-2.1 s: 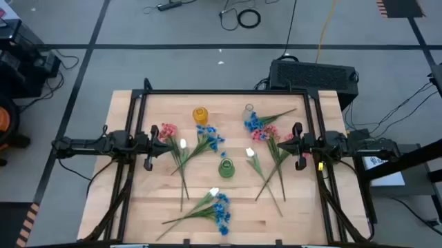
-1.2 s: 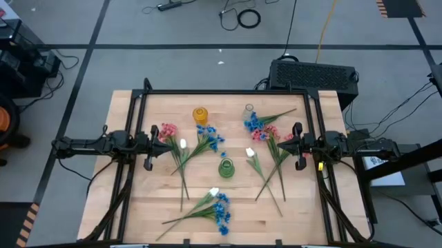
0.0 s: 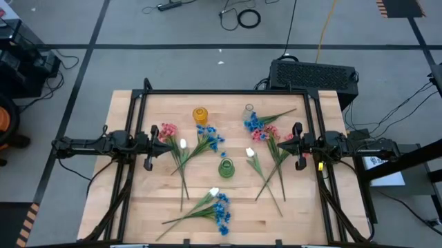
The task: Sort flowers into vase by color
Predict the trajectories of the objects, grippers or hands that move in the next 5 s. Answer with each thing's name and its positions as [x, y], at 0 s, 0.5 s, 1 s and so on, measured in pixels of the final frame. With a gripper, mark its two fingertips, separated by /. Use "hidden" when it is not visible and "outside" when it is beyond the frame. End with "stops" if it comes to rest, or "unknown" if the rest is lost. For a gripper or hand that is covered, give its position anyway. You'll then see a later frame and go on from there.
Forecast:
robot's left gripper: [173, 149]/[173, 150] [173, 149]/[173, 150] [173, 149]/[173, 150] [173, 149]/[173, 150] [173, 149]/[173, 150] [173, 149]/[173, 150] [173, 149]/[173, 150] [173, 149]/[173, 150] [170, 142]/[170, 143] [157, 120]/[157, 120] [185, 138]/[185, 139]

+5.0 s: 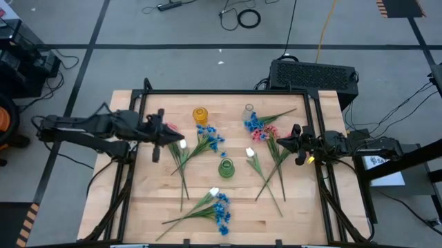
robot's left gripper: [185, 138]/[185, 139] [192, 140]/[192, 141] [192, 140]/[192, 140] [190, 146]/[190, 146] [191, 143]/[193, 147] [192, 136]/[195, 142] [187, 139]/[191, 145] [190, 145]/[196, 155] [192, 144]/[199, 157] [193, 146]/[198, 156] [198, 150]/[199, 154]
robot's right gripper: [277, 140]/[277, 140] [299, 103]/[299, 103] [265, 126]/[265, 126] [249, 155]/[249, 155] [249, 157]/[249, 157] [250, 161]/[250, 161] [249, 156]/[249, 156] [249, 151]/[249, 151] stops

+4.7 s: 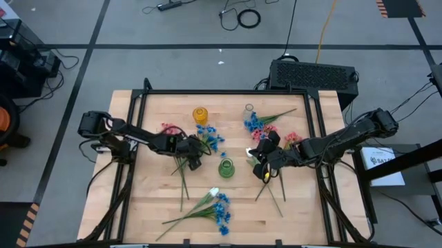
blue flower bunch: [205, 142] [209, 146] [208, 142] [206, 137] [207, 133] [207, 134] [205, 134] [200, 127] [200, 132] [205, 139] [214, 146]
robot's left gripper: [195, 148]/[198, 155] [199, 151]/[199, 153] [197, 148]/[198, 149] [196, 141]/[197, 142] [201, 140]/[202, 142] [204, 144]/[204, 146] [205, 147]/[205, 148] [205, 138]/[205, 140] [204, 142]/[204, 144] [206, 146]/[206, 147] [214, 153]/[214, 154]
robot's right gripper: [249, 152]/[249, 152] [249, 153]/[249, 153] [249, 153]/[249, 153] [248, 154]/[248, 154] [246, 153]/[246, 153] [246, 153]/[246, 153] [243, 155]/[243, 155] [233, 149]/[233, 149] [231, 148]/[231, 148] [230, 152]/[230, 149] [224, 162]/[225, 149]

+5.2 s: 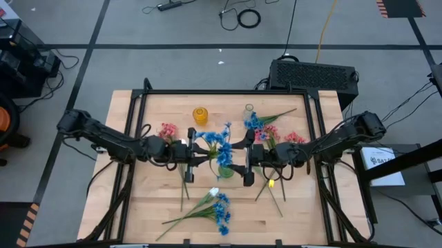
blue flower bunch: [218, 149] [220, 152] [222, 154] [225, 153] [230, 152] [232, 151] [234, 147] [236, 145] [238, 143] [234, 126] [223, 89]
robot's left gripper: [216, 156]/[216, 158] [220, 160]/[220, 161] [219, 161]/[219, 163] [219, 157]/[219, 159] [230, 159]/[230, 160] [230, 158]/[230, 160] [230, 157]/[230, 159] [226, 152]/[226, 163] [208, 148]/[207, 159] [198, 149]/[198, 160] [195, 145]/[195, 156]
robot's right gripper: [223, 163]/[224, 147] [224, 167]/[225, 147] [225, 169]/[225, 149] [225, 163]/[225, 143] [225, 163]/[225, 144] [224, 158]/[224, 148] [224, 155]/[224, 152] [225, 153]/[225, 152] [226, 151]/[226, 151] [230, 126]/[230, 126] [217, 89]/[217, 89]

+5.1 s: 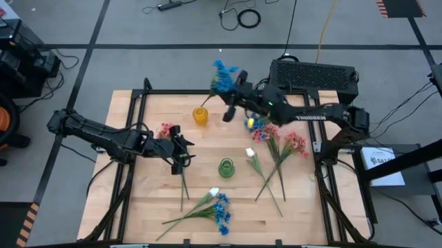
blue flower bunch: [221, 81] [207, 83] [204, 83] [194, 84] [191, 89] [190, 91] [188, 96] [184, 103] stops
robot's left gripper: [194, 145]/[194, 155] [190, 138]/[191, 148] [189, 135]/[190, 146] [187, 136]/[189, 146] [184, 136]/[186, 146] [185, 136]/[186, 146] [185, 136]/[186, 146] [185, 136]/[186, 146] [185, 139]/[186, 150] [185, 144]/[185, 155] [187, 140]/[187, 151]
robot's right gripper: [212, 86]/[212, 86] [200, 91]/[200, 91] [198, 90]/[198, 90] [194, 89]/[194, 89] [190, 94]/[190, 94] [190, 96]/[190, 96] [189, 101]/[190, 97] [189, 106]/[192, 93] [210, 101]/[214, 87] [247, 121]/[253, 107] [267, 125]/[273, 113]

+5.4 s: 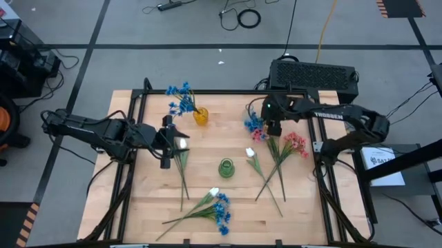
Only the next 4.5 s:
blue flower bunch: [261, 121] [261, 121] [263, 118] [267, 114] [262, 102] [256, 91] [249, 82] [238, 82] [235, 78] [211, 79]
robot's left gripper: [190, 138]/[189, 149] [190, 137]/[189, 149] [190, 137]/[189, 149] [190, 137]/[189, 149] [189, 137]/[189, 148] [189, 136]/[190, 147] [192, 130]/[196, 138] [187, 123]/[193, 129] [189, 126]/[195, 133] [190, 135]/[194, 142]
robot's right gripper: [268, 121]/[270, 111] [270, 122]/[271, 113] [271, 123]/[272, 117] [277, 120]/[277, 119] [277, 121]/[277, 121] [262, 92]/[262, 92] [232, 93]/[232, 92] [228, 93]/[228, 93] [221, 87]/[221, 86] [203, 89]/[203, 89]

